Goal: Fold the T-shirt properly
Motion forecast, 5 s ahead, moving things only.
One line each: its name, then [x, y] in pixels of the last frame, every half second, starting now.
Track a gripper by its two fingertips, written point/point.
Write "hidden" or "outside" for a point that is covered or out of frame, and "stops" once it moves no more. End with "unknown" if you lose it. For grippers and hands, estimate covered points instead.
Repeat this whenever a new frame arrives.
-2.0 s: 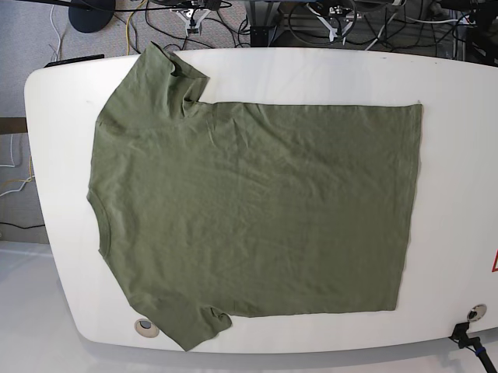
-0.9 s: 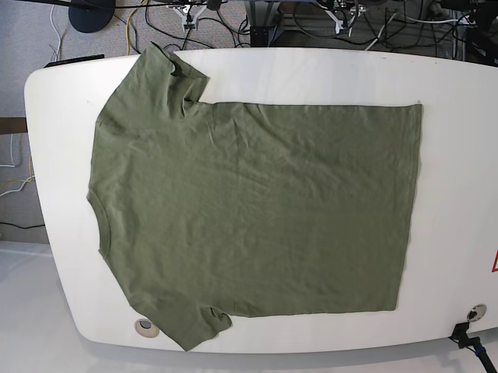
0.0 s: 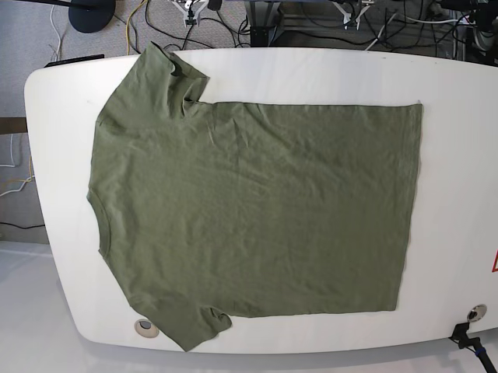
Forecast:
robot's left gripper: outside [344, 6]/[344, 6] [350, 5]/[338, 4] outside outside [398, 25]/[374, 22] [430, 87]/[406, 89] [453, 114]/[434, 121] [464, 129]/[447, 135] stops
robot's right gripper: outside [199, 5]/[199, 5] [199, 11]/[198, 11] outside outside outside [192, 47]/[160, 50] [166, 95]/[140, 89] [131, 96]/[118, 83] [139, 79]/[127, 65] [158, 83]/[146, 70]

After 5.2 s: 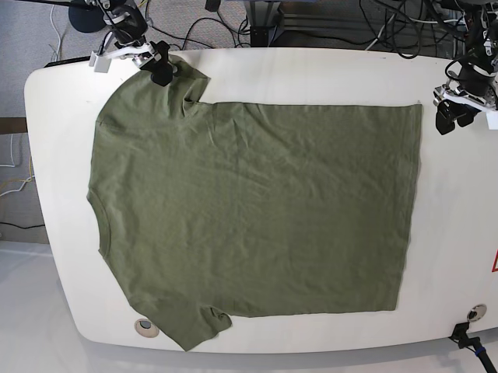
olive green T-shirt: [246, 202] [246, 202] [246, 202] [246, 202] [246, 202] [246, 202] [249, 199] [251, 198] [255, 212] [259, 221] [260, 224]
robot's left gripper: [464, 130]/[447, 136] [464, 130]/[447, 136] [446, 114]/[425, 126] [420, 126]/[397, 135] [406, 131]/[403, 132] [405, 118]/[404, 118] [403, 89]/[403, 89] [412, 154]/[412, 154] [417, 179]/[417, 179] [415, 201]/[415, 201] [414, 208]/[414, 208]
robot's right gripper: [165, 86]/[153, 73] [158, 78]/[158, 78] [158, 79]/[158, 79] [158, 79]/[158, 79] [158, 80]/[158, 80] [162, 81]/[161, 80] [156, 66]/[155, 65] [158, 131]/[158, 130] [140, 184]/[139, 184] [154, 222]/[154, 222] [159, 240]/[158, 239]

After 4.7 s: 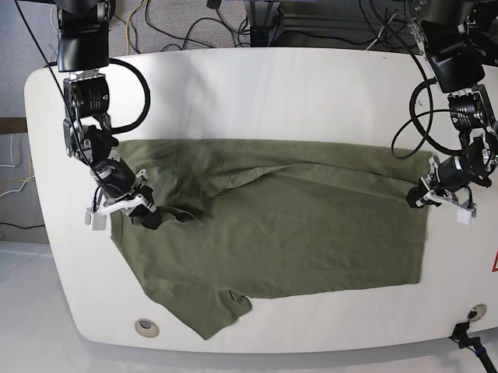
olive green T-shirt: [260, 223] [261, 225] [261, 226] [261, 227] [261, 227] [259, 227] [260, 227] [261, 227] [261, 226] [264, 217] [271, 178]
robot's left gripper: [415, 208]/[415, 208] [417, 211]/[417, 211] [420, 221]/[420, 221] [480, 218]/[451, 230] [467, 188]/[433, 188] [485, 185]/[452, 188] [455, 180]/[423, 181] [441, 178]/[410, 179] [430, 171]/[424, 172] [429, 160]/[423, 160] [437, 109]/[431, 109]
robot's right gripper: [156, 230]/[155, 230] [157, 238]/[157, 237] [150, 247]/[150, 246] [136, 233]/[108, 221] [129, 184]/[97, 182] [125, 177]/[99, 173] [124, 170]/[123, 169] [132, 169]/[131, 168] [133, 169]/[131, 168] [137, 161]/[136, 161] [136, 108]/[135, 108]

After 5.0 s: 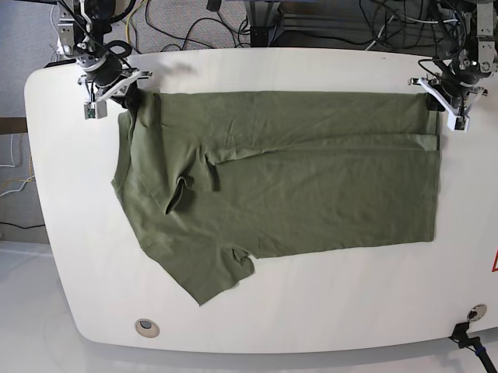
olive green T-shirt: [271, 178] [272, 148] [272, 145] stops
robot's left gripper: [437, 109]/[431, 109] [435, 80]/[427, 79] [464, 89]/[442, 83] [484, 152]/[461, 149] [471, 209]/[451, 213] [444, 208]/[425, 212] [427, 211]/[423, 212] [426, 211]/[426, 211] [424, 211]/[423, 211] [423, 219]/[422, 219] [436, 210]/[435, 210]
robot's right gripper: [136, 108]/[135, 108] [140, 76]/[138, 76] [142, 73]/[123, 73] [115, 130]/[96, 129] [133, 185]/[114, 184] [133, 187]/[113, 187] [152, 249]/[133, 249] [164, 245]/[146, 244] [174, 245]/[172, 245] [169, 243]/[168, 243] [153, 233]/[152, 233]

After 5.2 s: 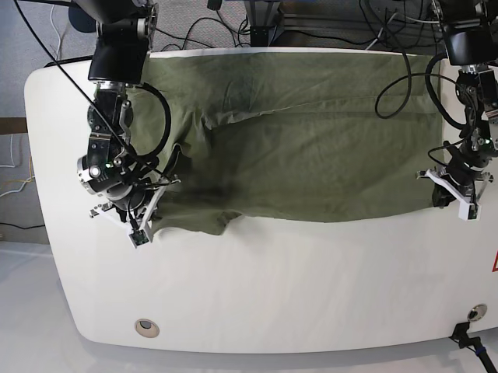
olive green T-shirt: [273, 139] [276, 122] [276, 113] [275, 109] [275, 105] stops
robot's left gripper: [441, 209]/[440, 209] [450, 184]/[449, 184] [456, 160]/[455, 160] [454, 133]/[454, 132] [496, 152]/[464, 148] [490, 151]/[458, 146] [478, 149]/[446, 143] [480, 156]/[448, 150] stops
robot's right gripper: [153, 219]/[152, 219] [149, 190]/[148, 190] [145, 163]/[145, 163] [152, 138]/[142, 143] [158, 175]/[134, 185] [161, 182]/[137, 187] [179, 166]/[156, 172] [173, 167]/[173, 167] [165, 177]/[144, 180] [178, 166]/[157, 169] [184, 174]/[183, 174]

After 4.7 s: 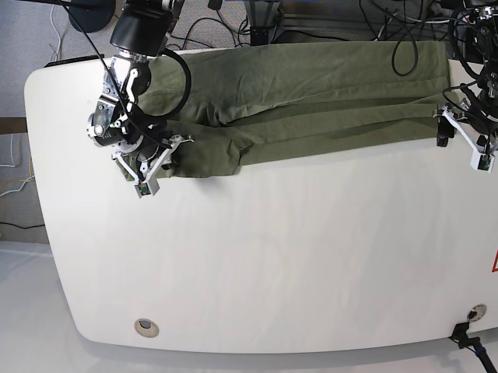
olive green T-shirt: [275, 105] [275, 104] [275, 103] [274, 101] [274, 100] [274, 100] [274, 112] [268, 145] stops
robot's left gripper: [475, 157]/[443, 150] [477, 156]/[445, 151] [468, 161]/[436, 155] [473, 159]/[441, 152] [465, 165]/[432, 154] [426, 100]/[426, 100] [405, 108]/[405, 108] [412, 125]/[412, 125] [483, 141]/[458, 137] [452, 139]/[431, 137] [429, 154]/[409, 151]
robot's right gripper: [176, 169]/[174, 169] [195, 161]/[194, 161] [195, 108]/[194, 108] [207, 74]/[193, 85] [195, 118]/[182, 128] [196, 115]/[195, 115] [200, 109]/[199, 109] [186, 147]/[186, 147] [187, 148]/[186, 148] stops

